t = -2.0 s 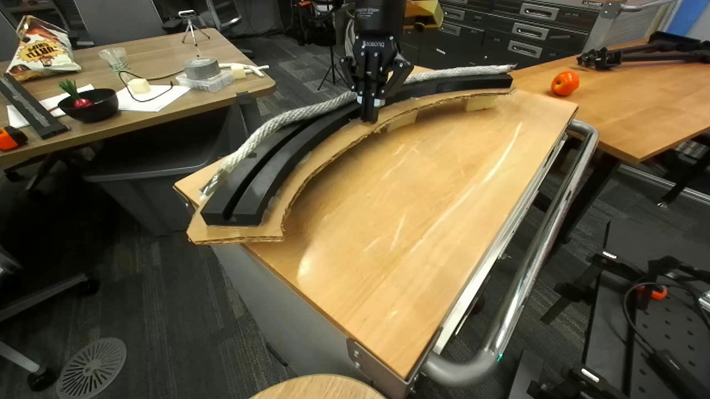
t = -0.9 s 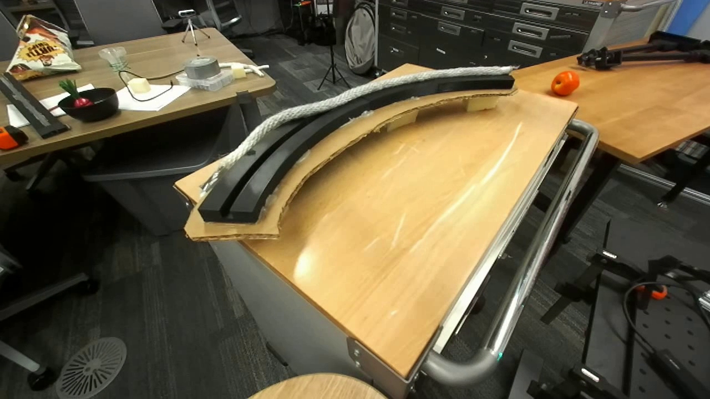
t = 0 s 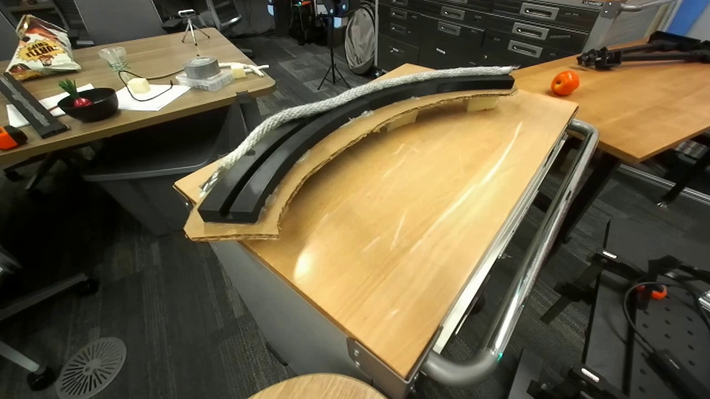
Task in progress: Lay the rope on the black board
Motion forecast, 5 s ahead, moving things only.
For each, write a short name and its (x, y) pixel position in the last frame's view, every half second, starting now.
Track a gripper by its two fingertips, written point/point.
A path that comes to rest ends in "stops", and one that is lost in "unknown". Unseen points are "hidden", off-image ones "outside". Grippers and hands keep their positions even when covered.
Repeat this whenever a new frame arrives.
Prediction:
white rope: (337, 101) (337, 101) (337, 101) (337, 101) (337, 101) (337, 101) (334, 98) (330, 93) (326, 88) (324, 90) (343, 89)
gripper: (286, 39)/(334, 50) (276, 55)/(314, 67) (263, 89)/(288, 103) (260, 98)/(278, 114) (265, 108)/(281, 122) (271, 119)/(283, 129) (277, 127)/(279, 129) (280, 121)/(281, 123) (259, 94)/(261, 96) (251, 93)/(253, 95) (277, 97)/(279, 98)

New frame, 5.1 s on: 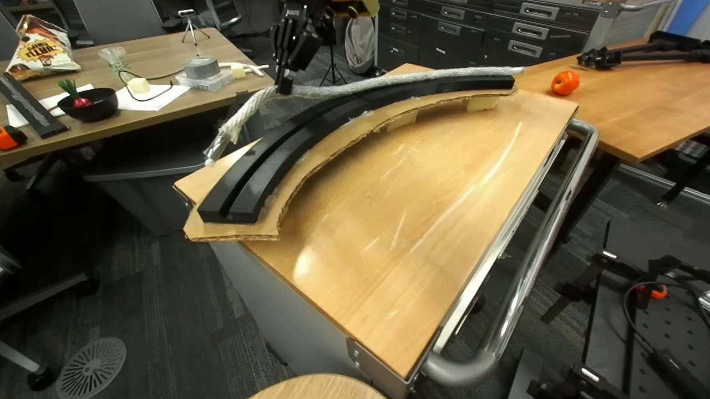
white rope: (346, 89) (355, 88) (347, 92) (355, 94) (358, 92) (357, 90) (378, 86) (381, 86) (378, 87) (369, 90) (356, 93)
gripper: (282, 95)/(284, 97) (300, 88)/(303, 90) (295, 92)/(299, 94) (296, 106)/(300, 108) (312, 103)/(316, 105) (305, 90)/(309, 92) (326, 105)/(330, 106) (335, 110)/(340, 111) (334, 116)/(339, 117) (315, 115)/(320, 116) (305, 113)/(311, 114)

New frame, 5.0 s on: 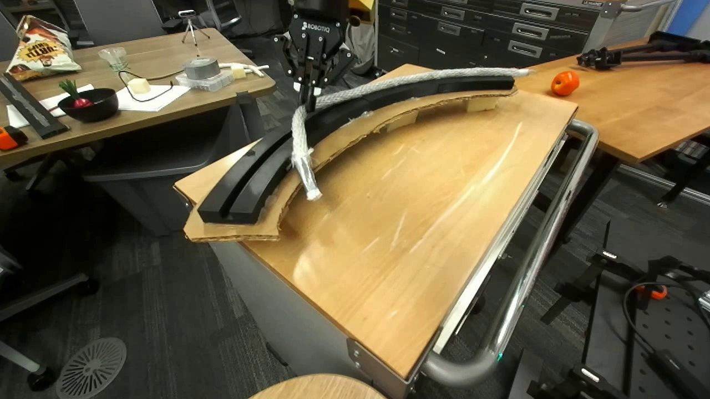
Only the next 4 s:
gripper: (305, 113)/(311, 114) (295, 113)/(301, 114) (301, 108)/(306, 109) (307, 101)/(311, 102) (297, 103)/(300, 104) (292, 109)/(295, 110) (302, 118)/(305, 119) (305, 120)/(309, 121) (305, 124)/(309, 125)

